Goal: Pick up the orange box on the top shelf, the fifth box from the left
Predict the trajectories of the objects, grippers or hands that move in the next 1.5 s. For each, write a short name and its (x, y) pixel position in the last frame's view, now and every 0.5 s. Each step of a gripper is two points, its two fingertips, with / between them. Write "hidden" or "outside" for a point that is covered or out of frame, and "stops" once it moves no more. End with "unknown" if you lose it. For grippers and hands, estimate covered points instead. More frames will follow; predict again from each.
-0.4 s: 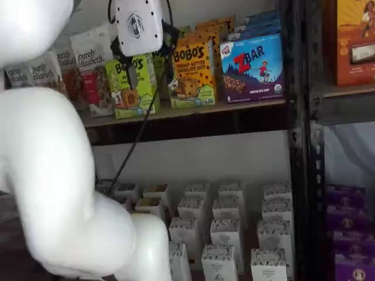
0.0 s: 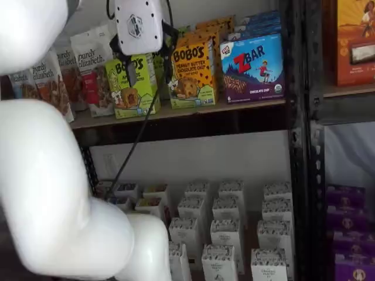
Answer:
gripper: (137, 82)/(170, 80) (144, 90)/(176, 86) (153, 86)/(184, 82) (160, 79)/(190, 75)

